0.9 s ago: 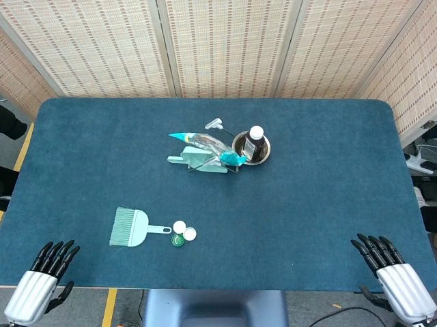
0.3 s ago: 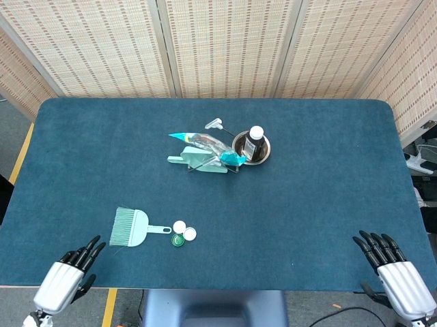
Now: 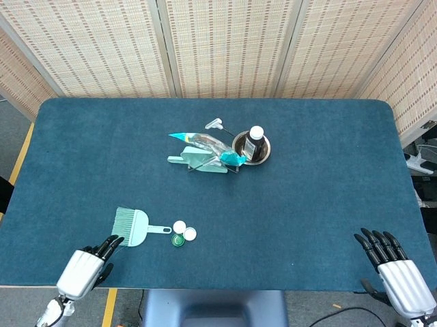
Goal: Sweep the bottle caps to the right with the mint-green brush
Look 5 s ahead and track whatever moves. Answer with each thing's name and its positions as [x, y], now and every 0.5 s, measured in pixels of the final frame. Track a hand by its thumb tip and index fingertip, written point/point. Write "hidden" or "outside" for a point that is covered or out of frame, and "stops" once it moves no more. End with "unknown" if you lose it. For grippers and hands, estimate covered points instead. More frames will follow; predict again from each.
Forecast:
mint-green brush: [138, 228] [138, 228] [138, 228] [138, 228] [140, 227] [147, 226] [160, 230] [182, 240] [218, 253] [173, 225] [141, 220]
white bottle cap: [180, 227] [180, 227] [180, 227] [180, 227] [180, 227] [180, 227] [180, 227] [188, 225] [225, 233] stops
white bottle cap: [190, 234] [190, 234] [190, 234] [190, 234] [190, 234] [190, 234] [190, 234] [196, 237] hidden [221, 246] [221, 246]
green bottle cap: [178, 240] [178, 240] [178, 240] [178, 240] [178, 240] [178, 240] [178, 240] hidden hidden [216, 259] [216, 259]
left robot hand: [111, 264]/[124, 238] [143, 245]/[152, 225] [155, 238]/[164, 219] [157, 236]/[165, 220] [159, 234]/[167, 219] [163, 233]/[169, 219] [170, 234]/[171, 221] [193, 243]/[196, 231] [227, 259]/[231, 247] [183, 235]/[189, 223] [152, 230]/[162, 214]
right robot hand: [363, 281]/[355, 234] [366, 270]/[361, 225] [369, 265]/[367, 220] [371, 265]/[369, 220] [371, 266]/[370, 220] [371, 266]/[369, 221] [370, 268]/[368, 222] [371, 268]/[369, 222] [371, 268]/[370, 222] [370, 268]/[368, 223] [368, 269]/[365, 223]

